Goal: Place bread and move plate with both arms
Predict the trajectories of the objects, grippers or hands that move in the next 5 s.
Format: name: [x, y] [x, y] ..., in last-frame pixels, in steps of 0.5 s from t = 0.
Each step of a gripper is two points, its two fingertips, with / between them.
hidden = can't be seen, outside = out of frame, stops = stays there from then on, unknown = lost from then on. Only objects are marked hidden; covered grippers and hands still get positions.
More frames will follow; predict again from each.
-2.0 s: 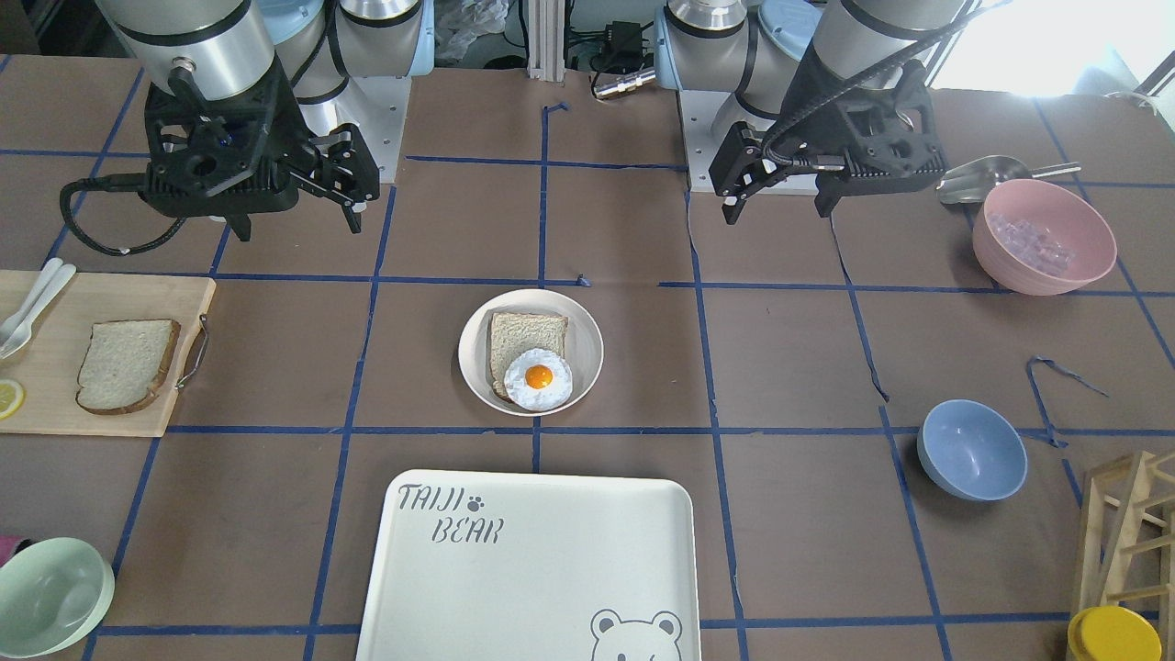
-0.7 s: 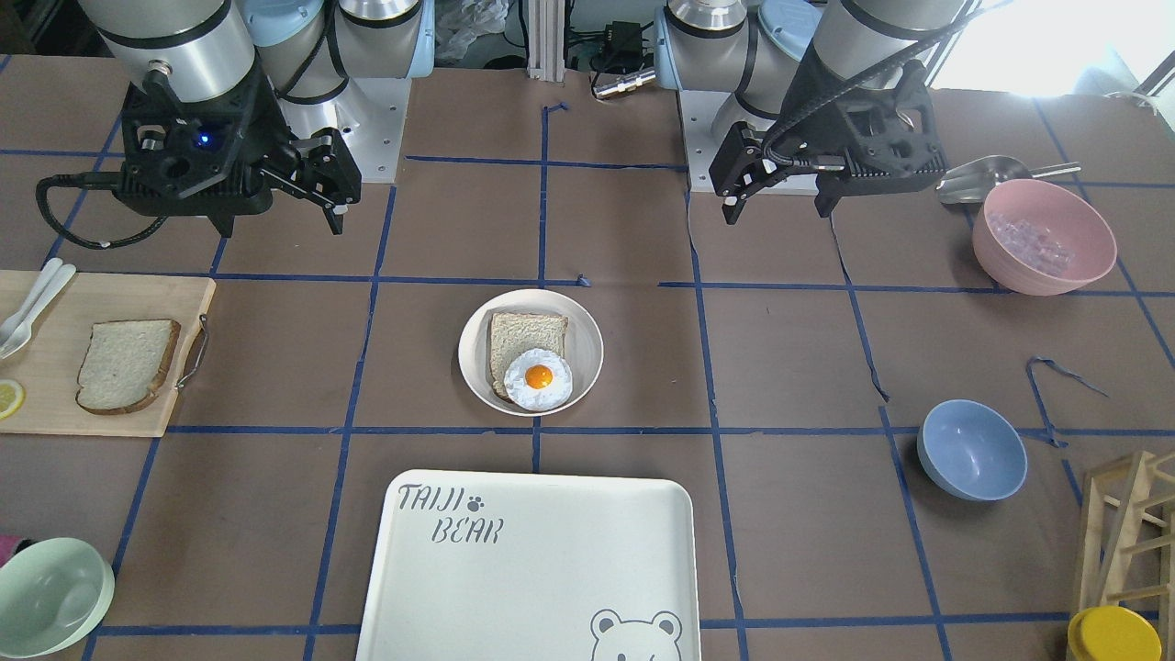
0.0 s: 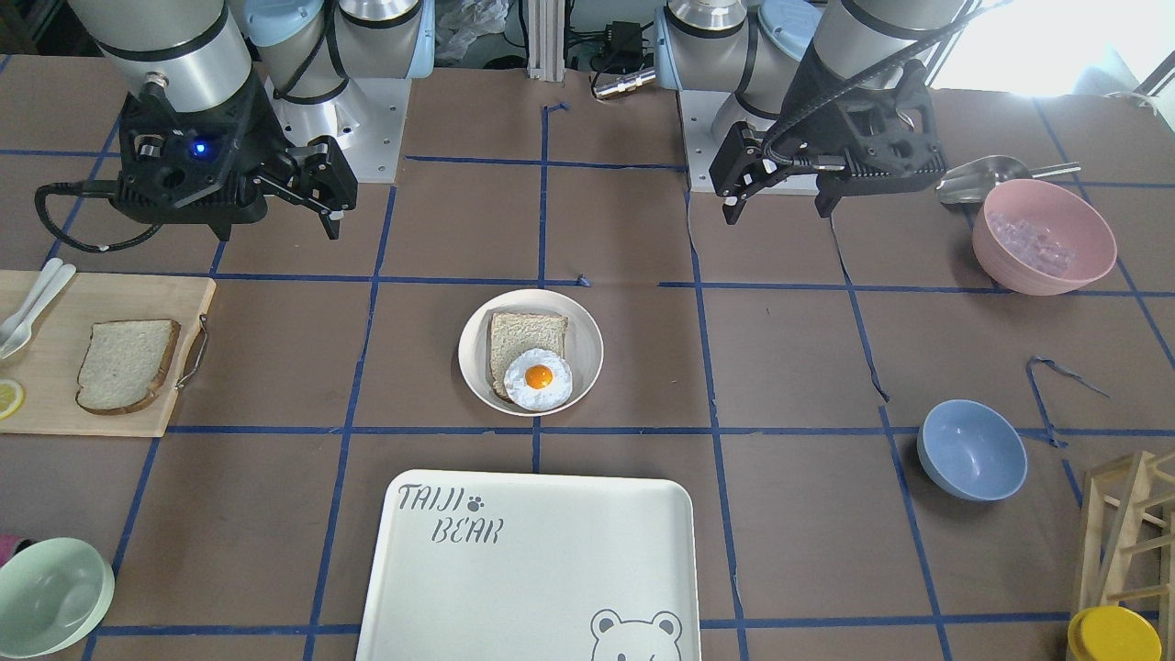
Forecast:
robot's right gripper: [333, 232]/[234, 233] [330, 233]/[231, 234] [332, 233]/[233, 234] [331, 233]/[232, 235] [331, 234]/[232, 235] [299, 244]/[202, 243] [165, 328]/[78, 316] [174, 365]/[98, 352] [179, 371]/[106, 361] stops

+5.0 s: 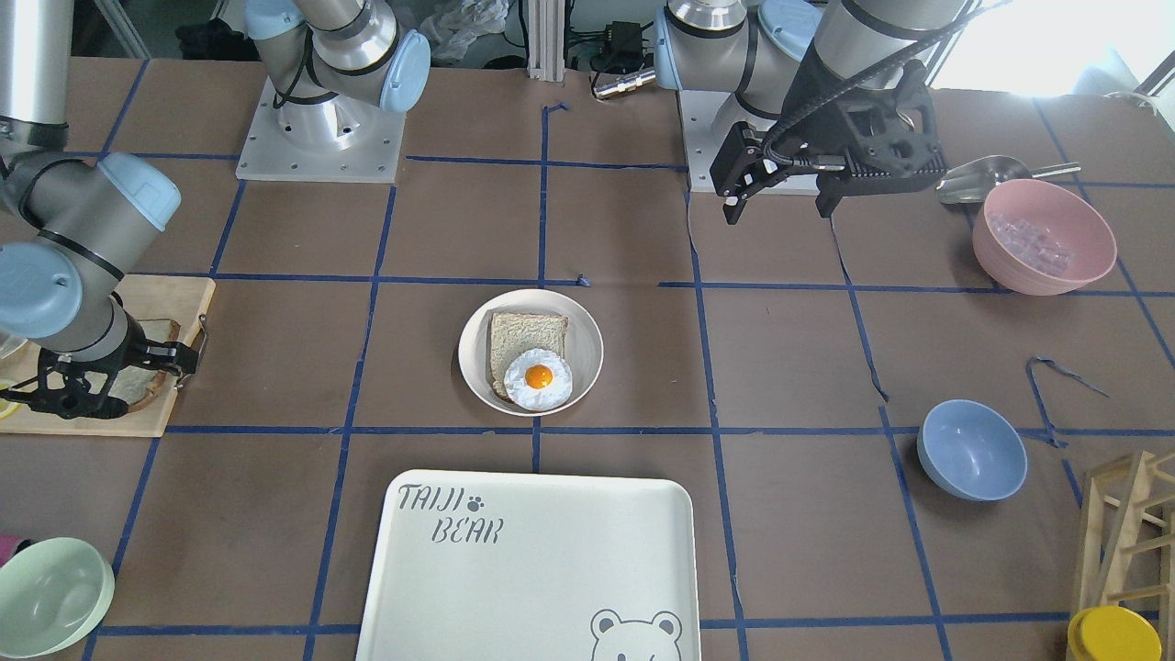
bread slice with brown crust: [129, 365] [127, 359] [125, 353] [123, 346] [127, 336] [324, 338] [468, 340] [478, 342] [489, 343] stops
robot's right gripper: [177, 368]/[109, 360] [168, 367]/[116, 360] [150, 362]/[122, 358] [127, 342]/[120, 341] [141, 328]/[133, 326] [344, 320]/[338, 318] [491, 309]/[486, 307] [503, 309]/[498, 307] [501, 310]/[496, 308] stops

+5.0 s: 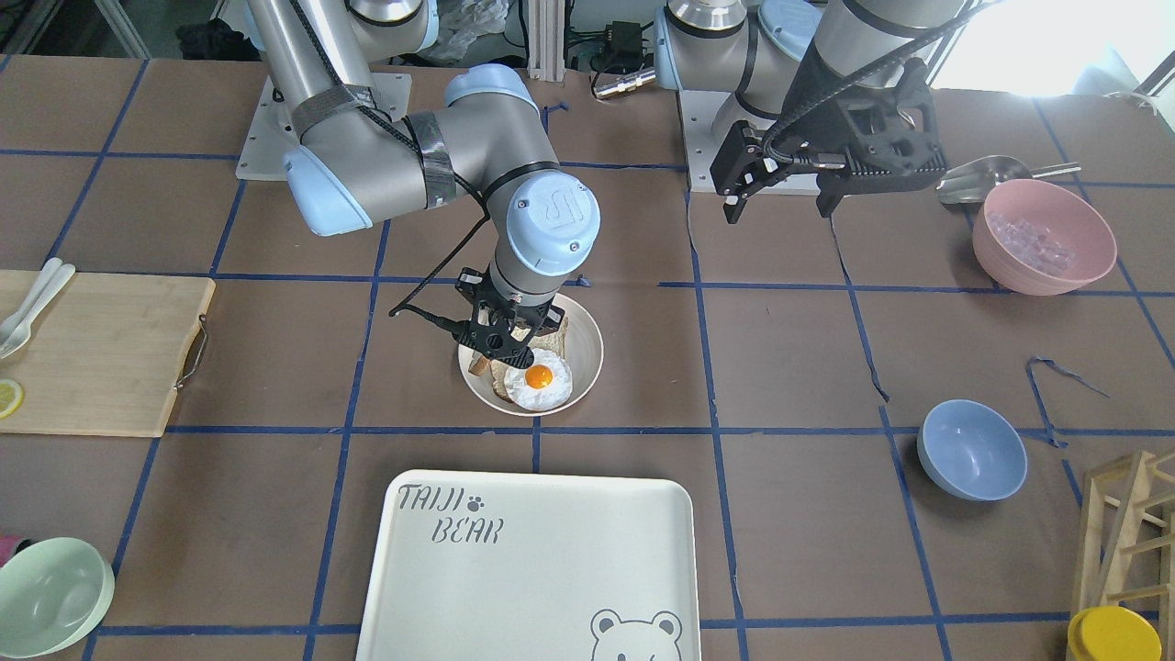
bread slice with brown crust: [494, 351] [495, 354] [497, 357] [512, 356] [527, 354] stops
robot's left gripper: [820, 211]/[735, 216] [820, 211]/[735, 216] [820, 211]/[735, 217] [820, 211]/[735, 216] [820, 211]/[735, 216] [820, 210]/[735, 216] [820, 210]/[735, 216] [813, 218]/[728, 224] [773, 264]/[694, 270] [692, 302]/[622, 304] [648, 327]/[586, 330]
robot's right gripper: [503, 319]/[497, 316] [522, 330]/[500, 320] [526, 327]/[499, 314] [533, 320]/[496, 305] [507, 330]/[445, 319] [413, 303]/[312, 315] [371, 213]/[267, 237] [369, 212]/[268, 234] [350, 221]/[247, 235] [335, 215]/[232, 228] [332, 215]/[230, 227]

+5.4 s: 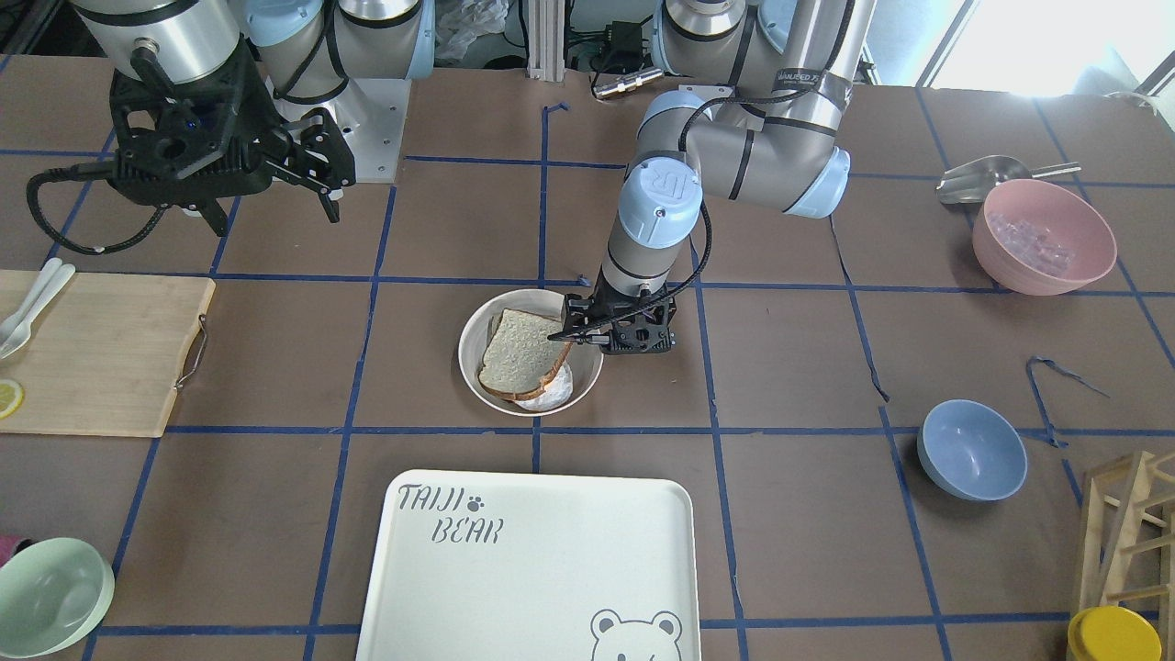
bread slice with brown crust: [527, 354] [529, 356] [530, 358] [530, 402] [528, 464] [527, 526] [526, 546] [524, 560] stops
round white plate: [531, 351] [534, 352] [537, 354] [540, 399] [543, 460] [547, 522] [542, 540] [535, 552] stops
robot's left gripper: [637, 335]/[581, 338] [621, 341]/[594, 342] [610, 344]/[607, 344] [620, 354]/[616, 354] [639, 409]/[636, 409] [633, 490]/[630, 491] [618, 527]/[615, 528] [616, 529]/[612, 530] [665, 496]/[604, 507] [704, 355]/[627, 366] [766, 235]/[683, 243]

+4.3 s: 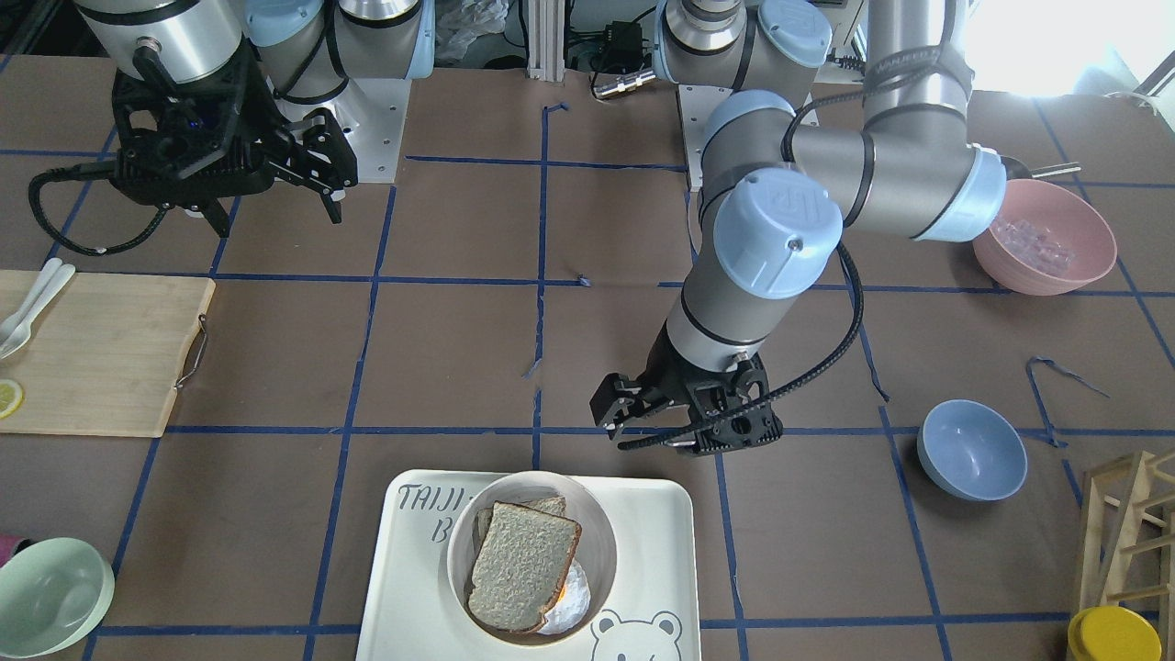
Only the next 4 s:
robot's left gripper: [690, 424]/[614, 436] [736, 275]/[655, 283] [809, 219]/[724, 227] [825, 215]/[740, 223] stops

